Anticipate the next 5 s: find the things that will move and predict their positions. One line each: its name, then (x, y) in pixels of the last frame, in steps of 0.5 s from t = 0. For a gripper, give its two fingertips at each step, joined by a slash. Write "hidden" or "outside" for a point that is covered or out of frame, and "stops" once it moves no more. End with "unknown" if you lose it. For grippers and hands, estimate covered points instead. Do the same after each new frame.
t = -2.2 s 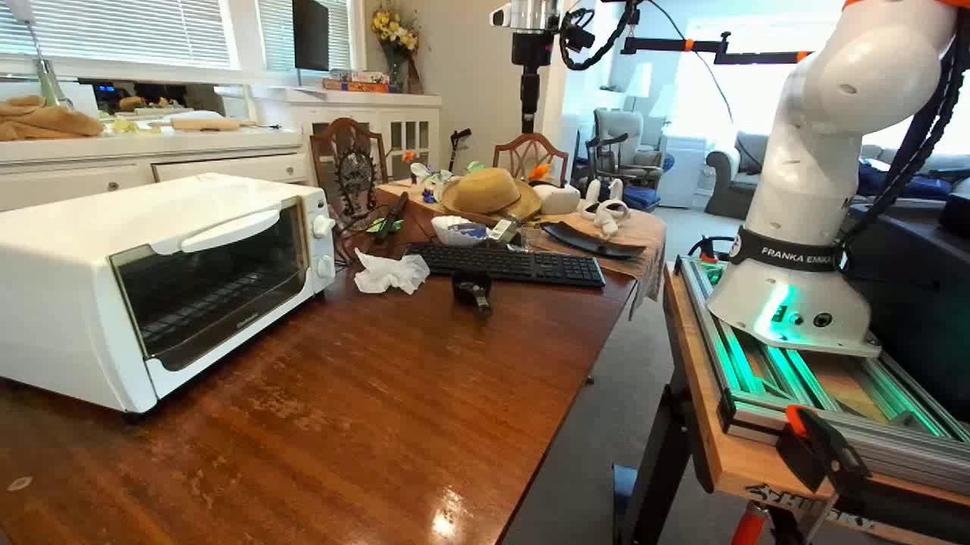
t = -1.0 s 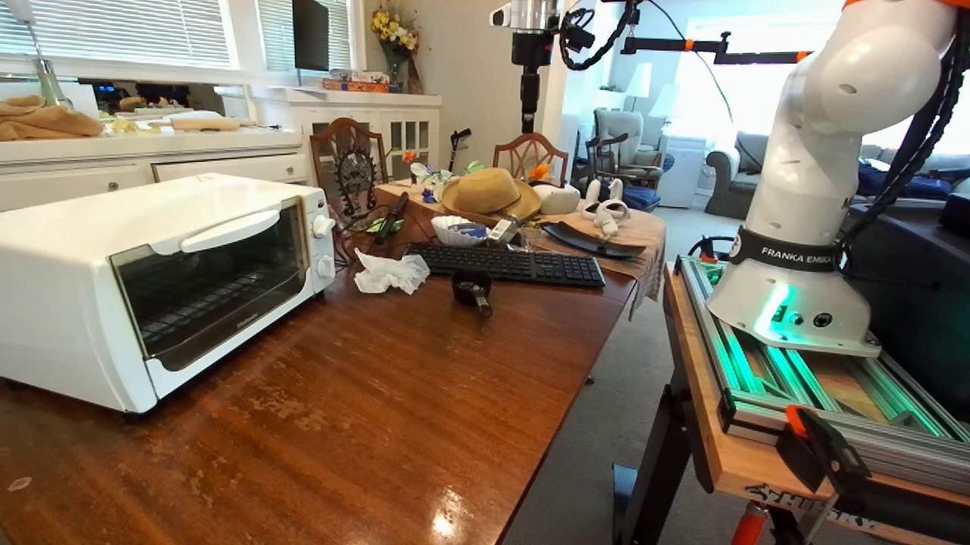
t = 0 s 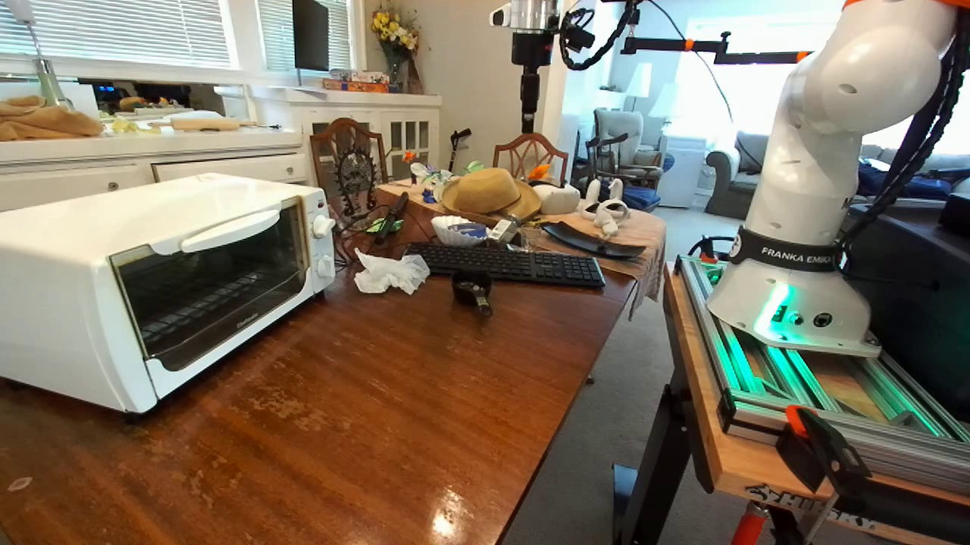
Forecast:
gripper: (526, 122)/(528, 133) (526, 122)/(528, 133) (526, 122)/(528, 133) (526, 122)/(528, 133) (526, 122)/(528, 133) (526, 122)/(528, 133) (526, 122)/(528, 133) (527, 116)/(529, 128) (521, 106)/(536, 121) (494, 138)/(520, 152) (464, 169)/(483, 190)

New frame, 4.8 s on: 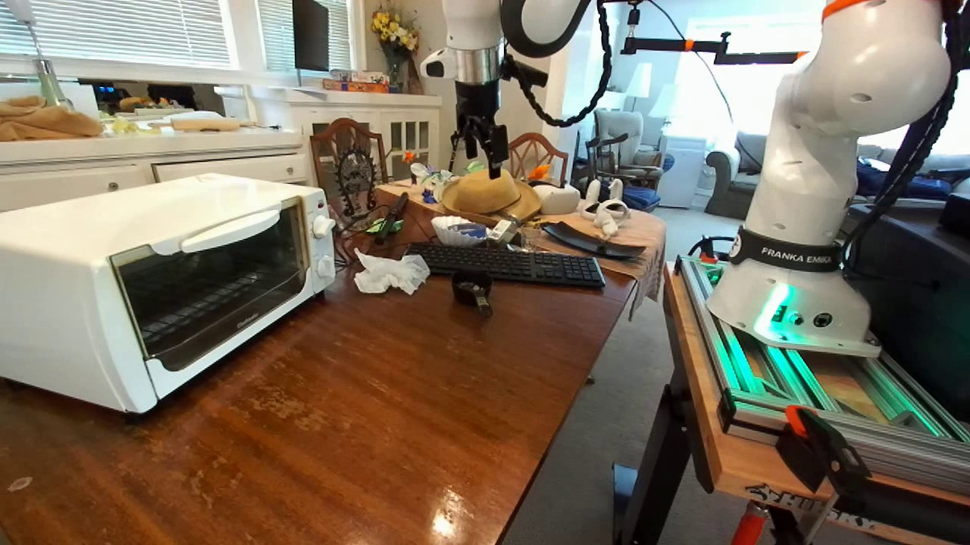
gripper: (473, 157)/(495, 175) (462, 170)/(481, 191) (450, 163)/(471, 186) (384, 167)/(421, 191) (307, 170)/(360, 191) (242, 185)/(309, 209) (226, 137)/(286, 178) (277, 187)/(334, 215) (274, 205)/(336, 229) (256, 204)/(320, 229) (246, 214)/(313, 237)

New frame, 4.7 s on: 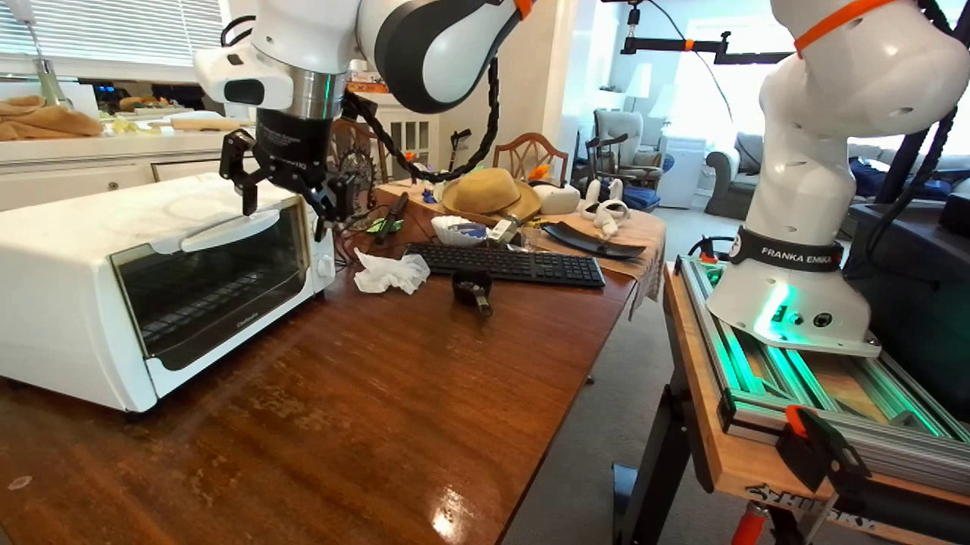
glass toaster oven door: (221, 283) (221, 283) (221, 283) (221, 283) (223, 284) (235, 296) (264, 336) (284, 359) stops
gripper: (252, 212)/(317, 236) (245, 214)/(312, 237) (246, 214)/(312, 236) (238, 218)/(306, 240) (229, 229)/(299, 247) (230, 264)/(307, 277) (273, 357)/(356, 357) (316, 354)/(393, 342) (304, 255)/(374, 252) (345, 255)/(405, 241) (374, 272)/(425, 243)

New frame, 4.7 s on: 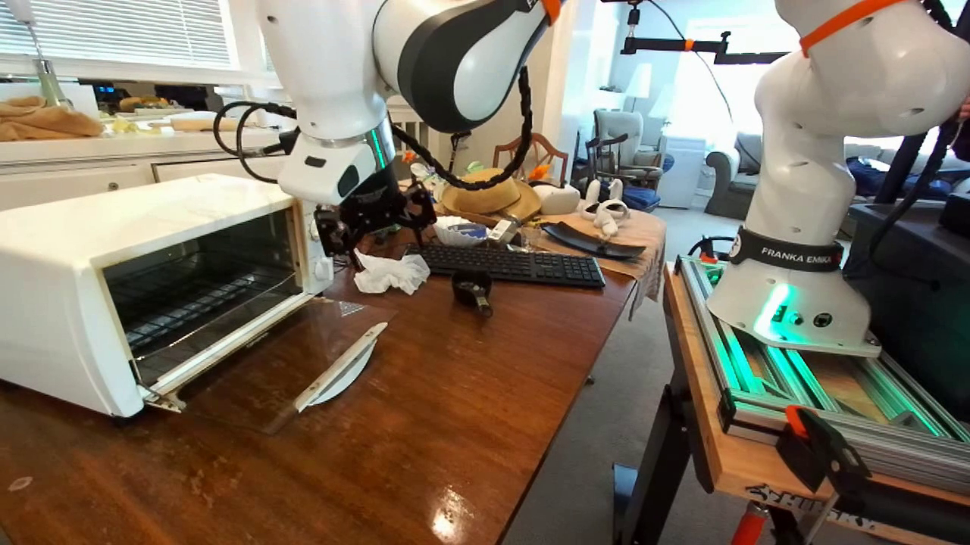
gripper: (358, 263)/(415, 244) (383, 273)/(429, 240) (395, 294)/(440, 258) (411, 313)/(456, 281) (437, 312)/(480, 283) (461, 299)/(501, 271) (474, 277)/(511, 247) (465, 273)/(502, 245) (447, 278)/(483, 250) (450, 287)/(482, 255) (448, 297)/(479, 265)

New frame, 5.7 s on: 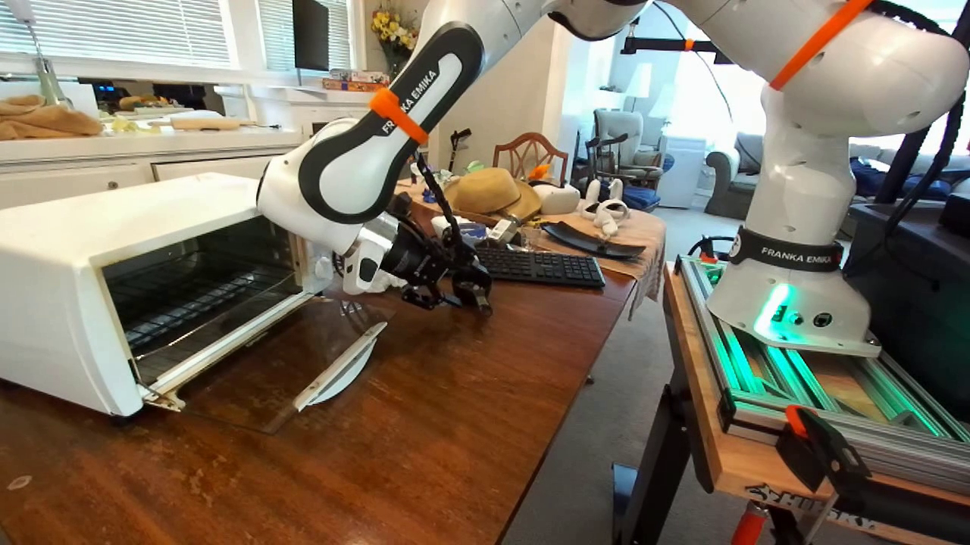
gripper: (461, 301)/(484, 272) (469, 302)/(491, 273) (477, 305)/(498, 276) (488, 302)/(502, 282) (494, 298)/(500, 289) (493, 298)/(510, 267) (498, 293)/(515, 259) (494, 295)/(511, 261) (500, 290)/(514, 259) (497, 289)/(513, 251) (487, 292)/(503, 251)

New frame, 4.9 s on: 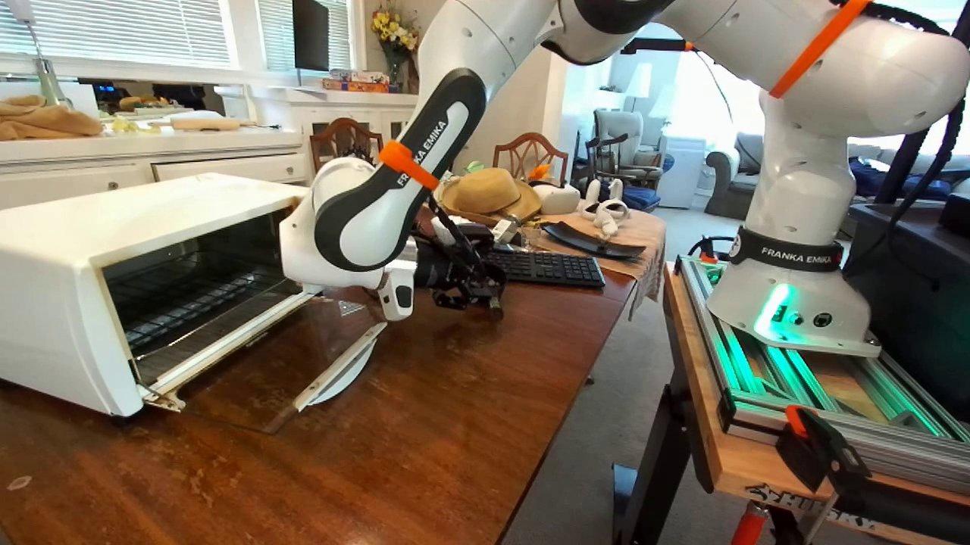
gripper: (490, 291)/(507, 251) (483, 291)/(498, 249) (482, 291)/(498, 248) (474, 286)/(493, 243) (461, 289)/(485, 251) (460, 300)/(484, 263) (466, 307)/(489, 274) (480, 302)/(490, 287) (486, 296)/(488, 294) (481, 305)/(496, 282) (483, 306)/(503, 272)

